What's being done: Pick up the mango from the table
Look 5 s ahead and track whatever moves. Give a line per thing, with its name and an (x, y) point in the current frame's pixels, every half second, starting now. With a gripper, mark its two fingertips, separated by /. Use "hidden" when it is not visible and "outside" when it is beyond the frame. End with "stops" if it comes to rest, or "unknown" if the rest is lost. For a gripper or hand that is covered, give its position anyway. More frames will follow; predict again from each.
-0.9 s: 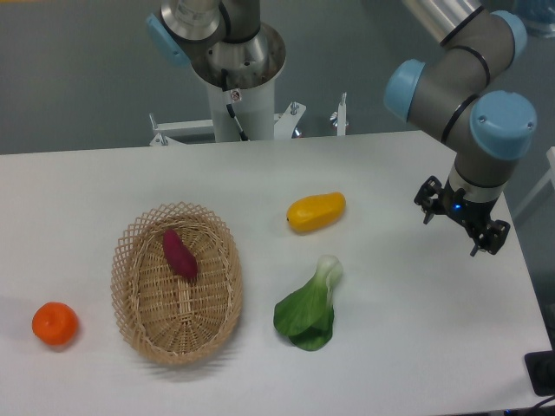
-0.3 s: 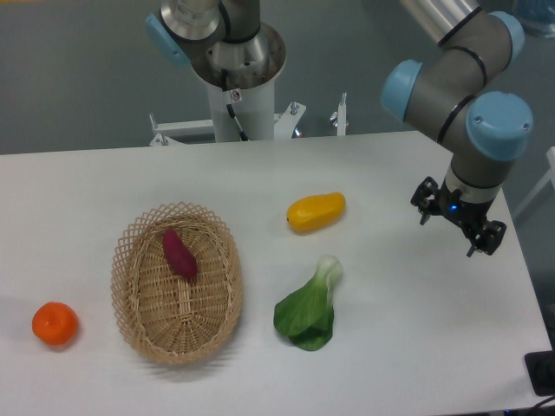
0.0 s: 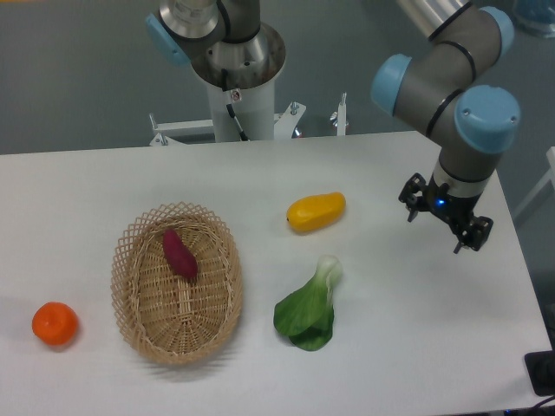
yellow mango: (316, 212) (316, 212) (316, 212) (316, 212) (316, 212) (316, 212) (316, 212) (320, 211) (332, 213) (360, 215) (391, 222)
gripper: (456, 247)/(414, 218) (403, 236)/(367, 207) (364, 230)/(332, 200) (339, 230)/(310, 198) (329, 225)/(302, 194) (323, 227)/(296, 195) (311, 233)/(285, 203) (310, 227)/(294, 209) (320, 230)/(305, 214) (346, 234)/(328, 218) (384, 240)/(363, 225)

